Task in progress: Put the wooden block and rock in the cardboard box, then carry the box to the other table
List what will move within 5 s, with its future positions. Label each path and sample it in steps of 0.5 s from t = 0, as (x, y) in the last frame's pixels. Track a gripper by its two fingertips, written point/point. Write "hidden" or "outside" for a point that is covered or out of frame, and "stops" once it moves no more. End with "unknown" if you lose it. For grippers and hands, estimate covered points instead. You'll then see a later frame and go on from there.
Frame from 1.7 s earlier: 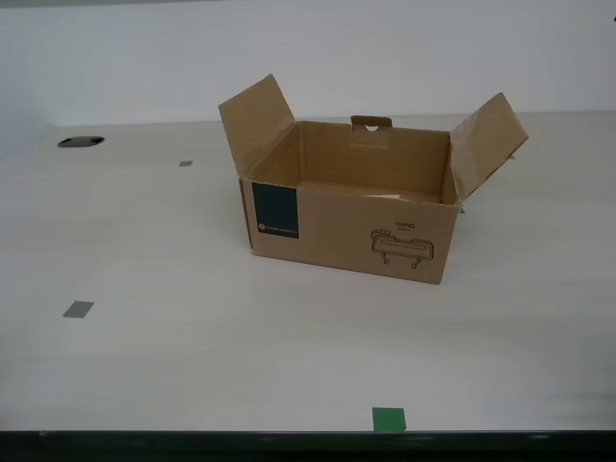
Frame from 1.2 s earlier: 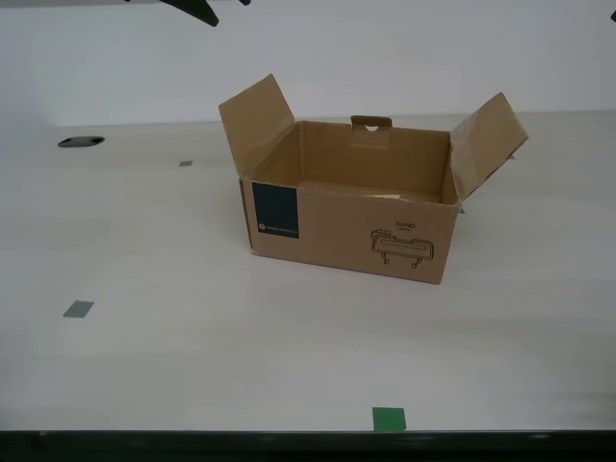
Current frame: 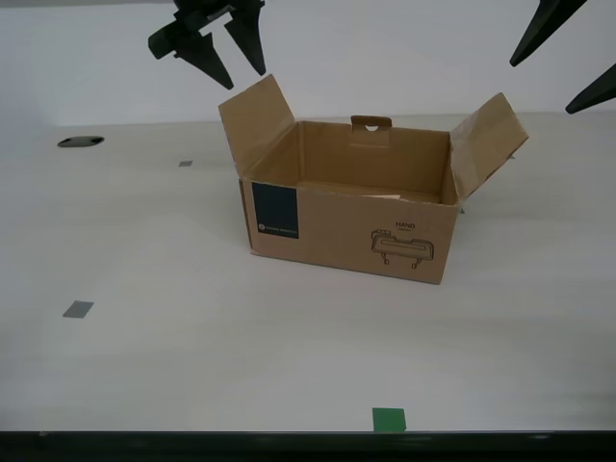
open cardboard box: (356, 191) (356, 191) (356, 191) (356, 191) (353, 191) (348, 192) (346, 192) (345, 192) (344, 191) (343, 190) (345, 185)
light wooden block: (362, 207) (362, 207) (362, 207) (362, 207) (359, 207) (354, 207) (352, 207) (350, 208) (349, 207) (347, 206) (350, 201)
left gripper: (231, 89)/(263, 74) (240, 106)/(274, 97) (245, 121)/(281, 115) (246, 133)/(284, 128) (249, 141)/(289, 134) (252, 140)/(294, 132) (250, 140)/(292, 132) (253, 139)/(290, 131) (266, 135)/(283, 131) (275, 131)/(280, 129) (274, 129)/(279, 127)
right gripper: (512, 65)/(567, 112) (491, 89)/(544, 132) (473, 107)/(525, 146) (458, 121)/(510, 157) (441, 135)/(495, 167) (428, 142)/(484, 172) (423, 139)/(479, 170) (419, 134)/(471, 167) (428, 142)/(455, 160) (437, 150)/(443, 155) (441, 143)/(446, 147)

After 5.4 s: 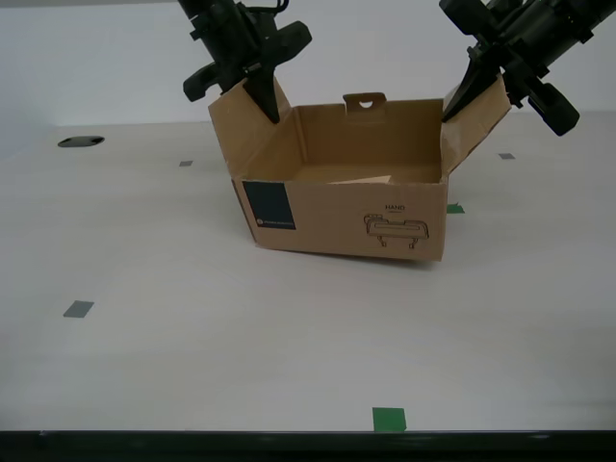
open cardboard box: (351, 173) (347, 152) (349, 156) (352, 159) (354, 162) (354, 164) (353, 164) (354, 164) (352, 167) (346, 170) (339, 173)
light wooden block: (354, 191) (343, 178) (346, 183) (350, 187) (352, 191) (351, 193) (350, 194) (351, 194) (348, 197) (340, 200) (332, 203)
left gripper: (272, 125)/(277, 122) (263, 96)/(268, 94) (260, 101)/(265, 99) (258, 106)/(263, 104) (255, 110)/(260, 108) (252, 112)/(257, 110) stops
right gripper: (443, 121)/(448, 125) (444, 109)/(449, 113) (445, 111)/(450, 114) (446, 112)/(451, 116) (447, 114)/(452, 118) (447, 115)/(452, 119) (448, 115)/(452, 119) (448, 116)/(453, 120) (446, 120)/(451, 124) (442, 126)/(446, 130) (437, 133)/(442, 136)

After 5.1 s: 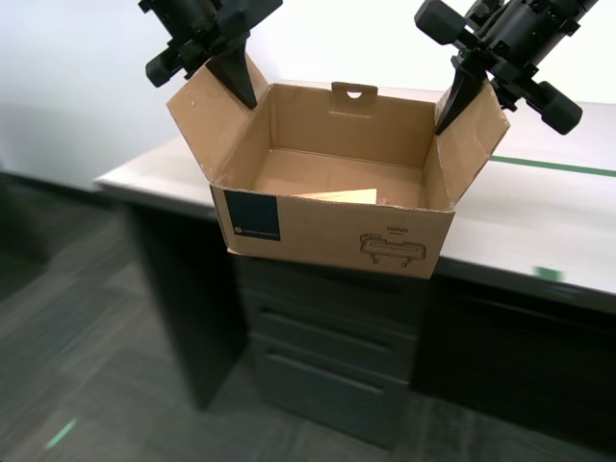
open cardboard box: (338, 173) (330, 173) (351, 173) (387, 172) (408, 170) (413, 168) (418, 169) (414, 173) (399, 180) (387, 185) (389, 184)
light wooden block: (331, 203) (323, 203) (343, 204) (379, 205) (397, 204) (401, 203) (406, 203) (403, 207) (386, 216) (374, 222) (375, 222)
small brownish rock: (384, 209) (375, 210) (378, 210) hidden hidden hidden hidden hidden hidden (434, 223) (436, 223)
left gripper: (249, 111)/(254, 108) (245, 111)/(250, 109) (256, 117)/(261, 115) (277, 125)/(281, 123) (295, 123)/(299, 121) (301, 118)/(305, 116) (306, 119)/(311, 117) (306, 122)/(311, 120) (297, 125)/(302, 123) (290, 128)/(295, 126) (292, 127)/(296, 125)
right gripper: (436, 134)/(441, 137) (431, 137)/(436, 140) (448, 131)/(452, 134) (478, 119)/(483, 123) (498, 119)/(502, 123) (500, 120)/(505, 124) (503, 121)/(508, 124) (501, 125)/(506, 128) (489, 136)/(494, 138) (479, 144)/(484, 146) (480, 144)/(485, 146)

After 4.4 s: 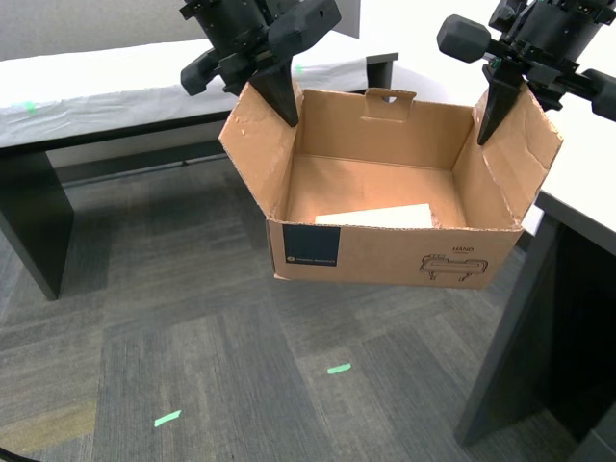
open cardboard box: (387, 185) (389, 184) (389, 185) (382, 191) (375, 197) (375, 202) (373, 219) (375, 209) (378, 203) (380, 203) (379, 196)
light wooden block: (373, 222) (375, 222) (375, 223) (371, 231) (367, 239) (368, 243) (369, 257) (369, 249) (371, 244) (372, 244) (371, 239)
small brownish rock: (434, 223) (436, 223) (436, 224) (432, 229) (427, 234) (429, 238) (430, 244) (430, 240) (431, 238) (433, 238) (432, 232)
left gripper: (290, 128)/(295, 126) (291, 127)/(296, 126) (290, 129)/(295, 127) (277, 140)/(282, 138) (264, 151)/(269, 149) (262, 156)/(267, 154) (253, 181)/(258, 179) (259, 168)/(264, 166) (262, 159)/(267, 157) (264, 158)/(268, 156) (265, 152)/(269, 150)
right gripper: (479, 144)/(484, 146) (480, 144)/(485, 146) (479, 144)/(484, 146) (476, 145)/(480, 147) (472, 145)/(476, 147) (472, 148)/(476, 150) (468, 149)/(473, 151) (470, 148)/(475, 149) (472, 146)/(476, 148) (473, 146)/(477, 148) (471, 142)/(475, 143)

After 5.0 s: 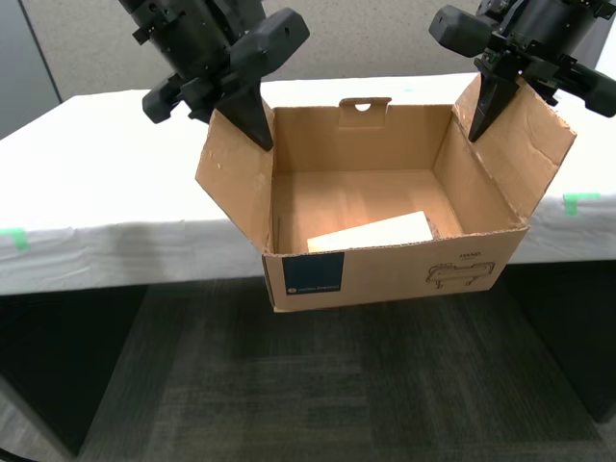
open cardboard box: (379, 196) (364, 161) (349, 125) (354, 121) (348, 131) (364, 130) (373, 143) (372, 146) (369, 146) (367, 148) (363, 152)
light wooden block: (371, 239) (353, 205) (336, 171) (336, 161) (333, 168) (348, 165) (358, 176) (359, 177) (358, 176) (355, 175) (350, 176)
small brownish rock: (432, 232) (417, 197) (402, 162) (405, 157) (395, 164) (407, 166) (419, 177) hidden hidden hidden hidden
left gripper: (265, 152)/(269, 150) (251, 118)/(256, 116) (238, 84)/(243, 82) (257, 78)/(262, 76) (260, 87)/(265, 85) (272, 81)/(277, 79) (287, 102)/(291, 100) (286, 109)/(291, 108) (282, 111)/(287, 110) (281, 107)/(286, 106) (280, 98)/(287, 98)
right gripper: (471, 142)/(475, 143) (455, 106)/(460, 108) (439, 71)/(444, 73) (444, 69)/(448, 71) (430, 88)/(435, 90) (450, 94)/(455, 96) (452, 105)/(457, 107) (445, 101)/(450, 103) (440, 97)/(444, 99) (439, 104)/(443, 106) (433, 115)/(447, 118)

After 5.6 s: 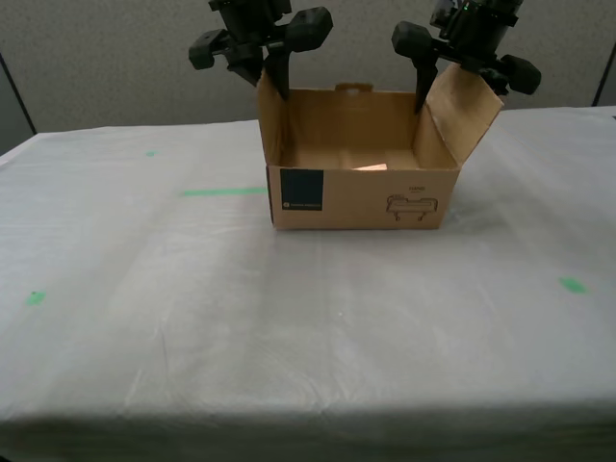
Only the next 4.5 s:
open cardboard box: (363, 156) (359, 161) (356, 166) (356, 166) (354, 166) (352, 166) stops
left gripper: (272, 99)/(287, 100) (260, 99)/(297, 98) (249, 98)/(305, 96) (231, 69)/(289, 67) outside outside outside (129, 13)/(204, 0) (141, 57)/(220, 40) (149, 61)/(228, 46)
right gripper: (417, 113)/(460, 120) (411, 112)/(465, 120) (408, 107)/(472, 115) (425, 63)/(489, 76) outside outside outside outside (590, 55)/(614, 87) (588, 55)/(614, 87)

